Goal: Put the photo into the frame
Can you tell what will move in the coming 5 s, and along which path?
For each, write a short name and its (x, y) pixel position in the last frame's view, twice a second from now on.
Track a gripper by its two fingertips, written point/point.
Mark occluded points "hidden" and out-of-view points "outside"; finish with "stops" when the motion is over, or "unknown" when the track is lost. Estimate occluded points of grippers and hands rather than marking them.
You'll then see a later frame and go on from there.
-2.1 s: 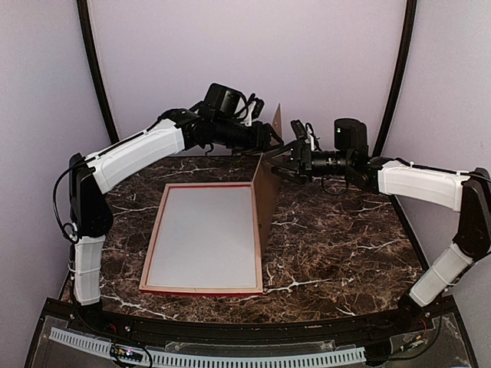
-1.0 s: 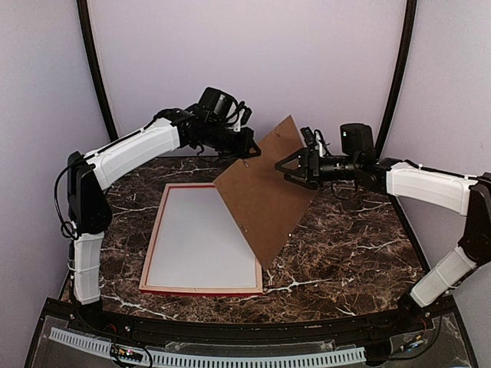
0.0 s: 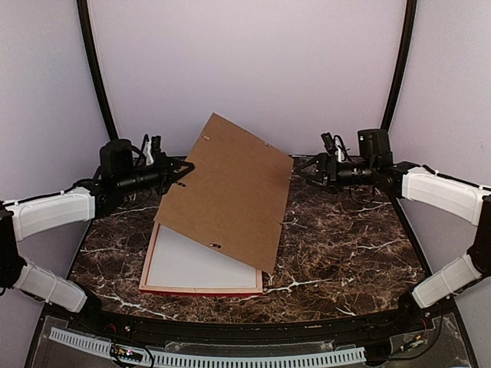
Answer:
brown backing board: (227, 194) (197, 209) (197, 215) (196, 222) (197, 224) (199, 226) (199, 226) (198, 224) (199, 226) (200, 228) (205, 231)
robot's left gripper: (192, 167)/(192, 166) (158, 186)/(159, 185) (157, 195)/(157, 194) (158, 199)/(159, 197) (160, 199)/(160, 198) (160, 205)/(161, 204) (160, 207)/(160, 206) (159, 204)/(159, 203) (160, 206)/(160, 205) (159, 212)/(160, 209) (163, 223)/(166, 218)
robot's right gripper: (296, 172)/(307, 182) (292, 181)/(304, 191) (290, 185)/(301, 195) (289, 189)/(300, 199) (288, 191)/(300, 200) (288, 191)/(299, 201) (287, 193)/(298, 203) (287, 196)/(298, 207) (286, 198)/(297, 208) (276, 209)/(288, 218) (263, 214)/(277, 222)

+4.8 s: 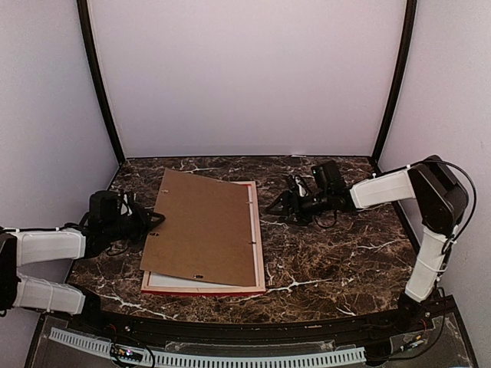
brown backing board: (202, 231) (212, 231) (222, 232) (227, 234) (227, 233) (227, 232) (223, 225) (227, 217) (230, 224) (231, 228) (232, 228)
wooden picture frame: (206, 239) (216, 239) (226, 240) (231, 242) stops
white photo sheet: (206, 238) (216, 238) (226, 239) (231, 241) stops
robot's left gripper: (161, 221)/(164, 217) (168, 223)/(171, 219) (186, 226)/(189, 223) (187, 228)/(191, 224) (188, 227)/(190, 225) (189, 221)/(191, 219) (188, 209)/(189, 208) (191, 200)/(191, 199) (194, 213)/(195, 212) (193, 216)/(193, 215) (195, 217)/(195, 216)
robot's right gripper: (266, 212)/(279, 220) (264, 214)/(279, 222) (268, 223)/(286, 224) (262, 239)/(280, 234) (257, 247)/(276, 239) (259, 243)/(279, 235) (275, 206)/(295, 204) (282, 207)/(302, 206) (286, 204)/(306, 203) (286, 204)/(306, 203) (285, 209)/(305, 208)

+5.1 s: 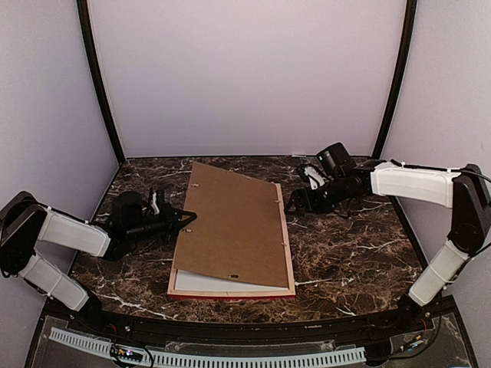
brown backing board: (232, 228) (232, 228) (232, 230) (232, 231) (236, 234) (239, 237) stops
robot's left gripper: (195, 217)/(196, 216) (195, 218)/(196, 217) (195, 220)/(196, 219) (195, 220)/(196, 219) (199, 226)/(200, 223) (201, 235)/(205, 230) (203, 239)/(208, 233) (203, 242)/(210, 233) (199, 246)/(210, 235) stops
robot's right gripper: (286, 212)/(306, 210) (285, 214)/(305, 213) (285, 215)/(305, 214) (284, 216)/(304, 215) (275, 220)/(294, 220) (258, 228)/(276, 227) (254, 230)/(272, 229) (253, 230)/(271, 229) (255, 231)/(272, 229) (256, 231)/(274, 229) (259, 230)/(277, 229)

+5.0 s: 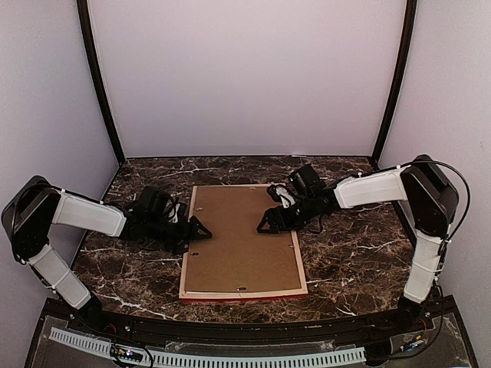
robot's left gripper: (197, 247)/(211, 235) (201, 246)/(218, 237) (201, 246)/(220, 238) (201, 246)/(221, 238) (200, 246)/(220, 239) (197, 245)/(218, 239) (193, 244)/(216, 239) (193, 243)/(216, 238) (199, 243)/(221, 239) (201, 242)/(223, 237) (192, 216)/(216, 213)
robot's right gripper: (259, 230)/(277, 229) (266, 228)/(285, 226) (261, 228)/(279, 227) (258, 233)/(275, 232) (258, 233)/(275, 232) (258, 233)/(276, 232) (259, 233)/(277, 232) (260, 234)/(278, 232) (271, 221)/(291, 221) (285, 213)/(307, 214) (284, 214)/(305, 214)

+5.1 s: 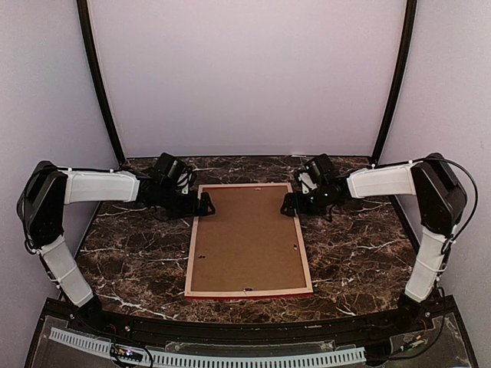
brown backing board: (247, 241) (247, 241) (247, 241) (247, 241) (248, 241) (248, 244) (246, 249) (245, 252) stops
wooden picture frame: (247, 242) (247, 242) (247, 242) (247, 242) (248, 242) (248, 245) (246, 249) (245, 252) stops
robot's left gripper: (190, 215)/(214, 212) (184, 221)/(209, 220) (184, 222)/(209, 221) (184, 222)/(209, 222) (184, 222)/(209, 222) (185, 223)/(209, 222) (189, 223)/(207, 222) (195, 224)/(208, 222) stops
robot's right gripper: (282, 211)/(304, 211) (270, 196)/(290, 195) (269, 200)/(288, 198) (270, 202)/(289, 201) (271, 204)/(290, 203) (272, 206)/(290, 206) (275, 207)/(293, 211) (274, 207)/(292, 214) (274, 207)/(291, 218) (277, 204)/(295, 214) (275, 209)/(294, 218)

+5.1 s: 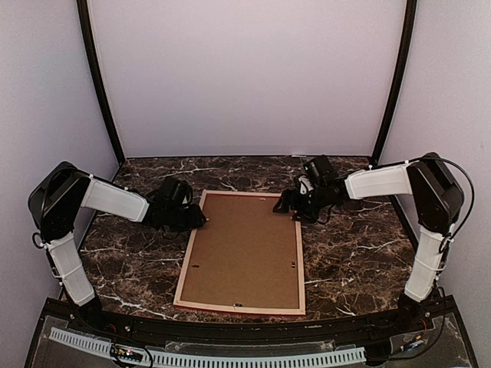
robot's left gripper: (194, 224)/(206, 221) (194, 224)/(206, 221) (194, 224)/(206, 221) (194, 224)/(206, 221) (194, 224)/(206, 221) (193, 226)/(207, 223) (190, 229)/(208, 224) (185, 228)/(207, 223) (180, 226)/(205, 222) (183, 219)/(208, 218) (184, 218)/(207, 219)
robot's right gripper: (274, 210)/(293, 218) (272, 212)/(291, 220) (271, 208)/(290, 214) (273, 211)/(293, 216) (272, 213)/(291, 220) (274, 209)/(293, 216) (287, 214)/(307, 218) (288, 233)/(304, 234) (295, 238)/(303, 238) stops

